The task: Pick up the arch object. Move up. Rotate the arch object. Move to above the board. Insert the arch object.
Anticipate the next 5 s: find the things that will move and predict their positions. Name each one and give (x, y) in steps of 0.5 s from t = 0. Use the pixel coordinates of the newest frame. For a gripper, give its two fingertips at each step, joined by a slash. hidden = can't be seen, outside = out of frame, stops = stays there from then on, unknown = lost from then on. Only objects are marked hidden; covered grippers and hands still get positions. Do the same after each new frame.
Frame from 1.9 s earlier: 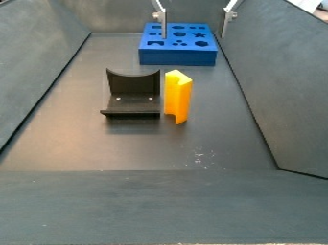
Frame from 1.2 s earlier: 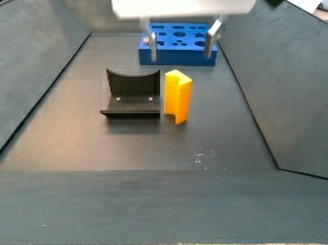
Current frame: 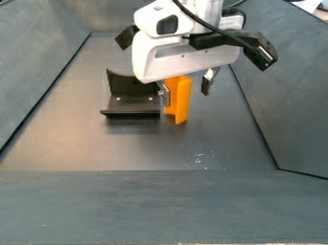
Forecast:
yellow arch block: (178, 96) (184, 97) (187, 99) (194, 82) (201, 65) (209, 48) (218, 28) (227, 9) (231, 1) (230, 8) (227, 24)
gripper: (169, 104)/(202, 94) (178, 102)/(193, 98) (181, 103)/(196, 99) (181, 93)/(197, 89) (187, 73)/(203, 69) (206, 51)/(221, 48) (216, 27)/(232, 24) (223, 0)/outside outside (223, 2)/(244, 3) (218, 28)/(238, 28)

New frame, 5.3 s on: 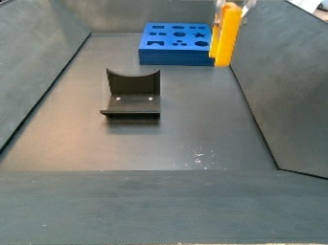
yellow arch block: (225, 34) (221, 52) (218, 65) (214, 80) stops
gripper: (216, 39)/(235, 39) (213, 56)/(231, 56) (211, 69)/(227, 68) (200, 62)/(238, 62) (202, 49)/(243, 51) (203, 47)/(243, 55) (206, 45)/(241, 57) (210, 43)/(236, 59) (216, 43)/(230, 60) (218, 47)/(228, 64) (215, 60)/(225, 79)

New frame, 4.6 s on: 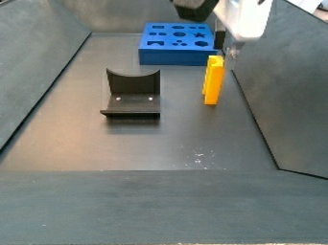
yellow arch block: (214, 80) (214, 80) (215, 82) (216, 72) (220, 53) (225, 30) (231, 11) (235, 0) hidden hidden hidden
gripper: (217, 50)/(227, 67) (214, 63)/(224, 81) (214, 75)/(220, 87) (216, 67)/(220, 75) (220, 47)/(225, 55) (226, 24)/(232, 32) outside/(239, 3) outside outside outside outside

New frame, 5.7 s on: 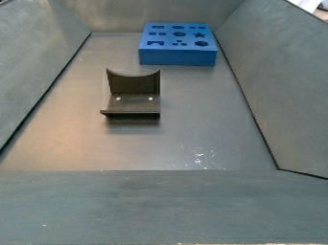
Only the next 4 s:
yellow arch block: hidden hidden hidden hidden (156, 4) (155, 15) (154, 26) (158, 31) (160, 38)
gripper: outside outside outside outside outside (146, 16)/(158, 16) (147, 22)/(160, 22) (150, 25)/(163, 25) (155, 36)/(167, 36)

